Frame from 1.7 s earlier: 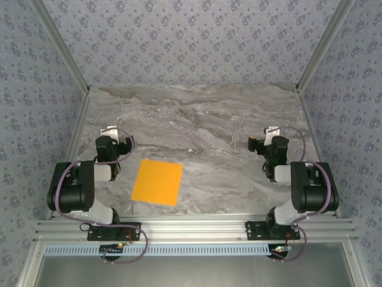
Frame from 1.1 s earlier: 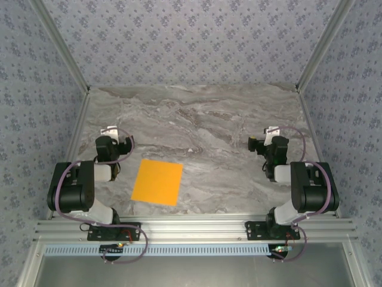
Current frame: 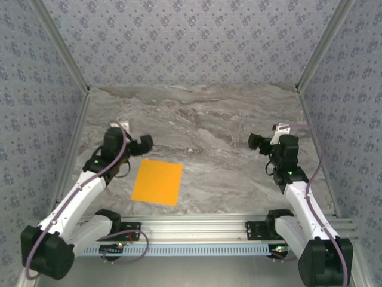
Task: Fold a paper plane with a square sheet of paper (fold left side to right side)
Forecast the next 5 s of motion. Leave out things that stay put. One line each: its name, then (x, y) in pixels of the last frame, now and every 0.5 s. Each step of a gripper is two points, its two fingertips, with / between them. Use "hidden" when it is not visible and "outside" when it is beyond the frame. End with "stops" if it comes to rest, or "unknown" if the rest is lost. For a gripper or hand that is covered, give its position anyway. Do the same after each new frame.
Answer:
orange paper sheet: (157, 182) (159, 180) (161, 178) (172, 171) (184, 164) (185, 164) (185, 163) (185, 162) (185, 159) (194, 148) (198, 146)
robot's left gripper: (127, 142)/(148, 138) (143, 183)/(164, 183) (153, 180)/(173, 180) (170, 167)/(190, 169) (179, 160)/(198, 161) (166, 170)/(182, 168) (167, 171)/(179, 169) (168, 170)/(179, 169) (159, 161)/(170, 157) (157, 146)/(167, 145) (173, 138)/(177, 146)
robot's right gripper: (253, 134)/(274, 137) (243, 147)/(264, 148) (243, 148)/(264, 149) (242, 148)/(263, 149) (222, 151)/(242, 150) (195, 151)/(214, 150) (189, 155)/(208, 152) (187, 160)/(199, 158) (186, 161)/(190, 161) (198, 145)/(200, 144) (198, 153)/(198, 151)

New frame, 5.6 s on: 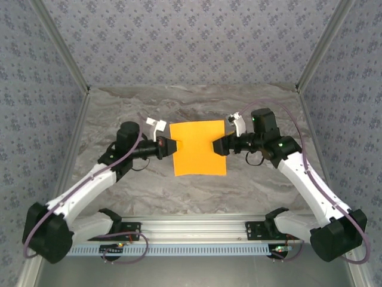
orange paper sheet: (199, 148) (197, 162) (196, 159) (200, 159) (202, 159) stops
robot's left gripper: (181, 144)/(181, 144) (183, 157)/(183, 157) (183, 152)/(186, 152) (193, 151)/(200, 147) (196, 151)/(202, 147) (196, 150)/(201, 147) (191, 150)/(198, 147) (191, 158)/(200, 155) stops
robot's right gripper: (210, 145)/(221, 140) (213, 157)/(220, 156) (208, 164)/(212, 165) (207, 164)/(211, 164) (207, 151)/(213, 153) (201, 155)/(205, 157) (207, 156)/(207, 156) (211, 159)/(211, 159) (211, 157)/(218, 158) (218, 154)/(227, 155) (217, 155)/(227, 157)

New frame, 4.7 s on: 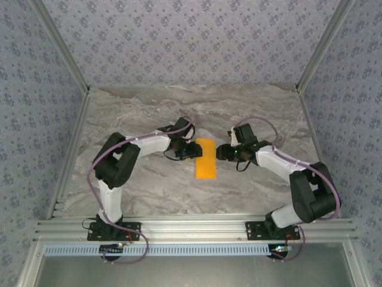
robot's left gripper: (193, 158)/(200, 156) (193, 158)/(200, 157) (192, 158)/(200, 157) (192, 158)/(200, 157) (192, 158)/(200, 157) (191, 157)/(201, 155) (204, 153)/(207, 152) (201, 159)/(204, 159) (194, 159)/(196, 158) (203, 159)/(205, 159) (202, 160)/(205, 160)
robot's right gripper: (218, 155)/(227, 156) (216, 156)/(226, 157) (212, 157)/(218, 158) (211, 159)/(215, 159) (210, 161)/(213, 162) (211, 162)/(213, 162) (210, 162)/(213, 162) (211, 162)/(213, 162) (211, 162)/(213, 162) (210, 162)/(213, 162) (212, 153)/(214, 153)

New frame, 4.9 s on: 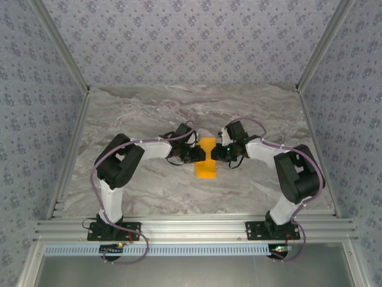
robot's left gripper: (202, 160)/(205, 160) (203, 160)/(206, 160) (201, 166)/(204, 166) (201, 183)/(203, 183) (194, 169)/(197, 169) (200, 163)/(203, 163) (201, 166)/(203, 166) (201, 166)/(204, 166) (203, 162)/(206, 162) (199, 159)/(202, 159) (198, 151)/(201, 150)
robot's right gripper: (211, 158)/(214, 158) (205, 145)/(207, 145) (205, 149)/(207, 149) (205, 150)/(207, 150) (205, 149)/(207, 150) (204, 149)/(207, 150) (205, 140)/(211, 141) (209, 169)/(212, 169) (211, 173)/(214, 174) stops

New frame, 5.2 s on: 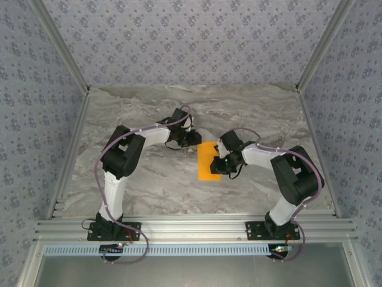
robot's left gripper: (197, 143)/(200, 142) (192, 139)/(196, 138) (200, 148)/(204, 147) (200, 151)/(204, 151) (200, 151)/(204, 151) (196, 152)/(203, 151) (199, 161)/(210, 166) (210, 172)/(222, 182) (208, 170)/(220, 181) (211, 174)/(214, 176) (213, 176)/(213, 176)
robot's right gripper: (212, 173)/(214, 173) (210, 173)/(213, 173) (216, 156)/(228, 157) (216, 164)/(227, 166) (212, 168)/(221, 172) (209, 166)/(217, 170) (208, 159)/(216, 164) (207, 156)/(214, 161) (206, 152)/(213, 158) (207, 153)/(213, 159) (207, 150)/(214, 155)

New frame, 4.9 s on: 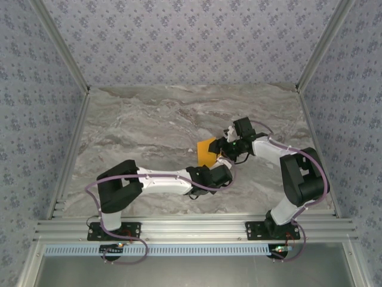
robot's left gripper: (213, 175)/(213, 175) (209, 172)/(209, 172) (202, 167)/(202, 167) stops
robot's right gripper: (207, 152)/(214, 158) (214, 136)/(225, 142) (218, 167)/(220, 168) (218, 177)/(220, 177) (218, 177)/(220, 178) (217, 177)/(219, 178) (217, 177)/(219, 178) (217, 178)/(219, 178) (217, 178)/(219, 178) (213, 168)/(214, 168) (203, 161)/(204, 161)

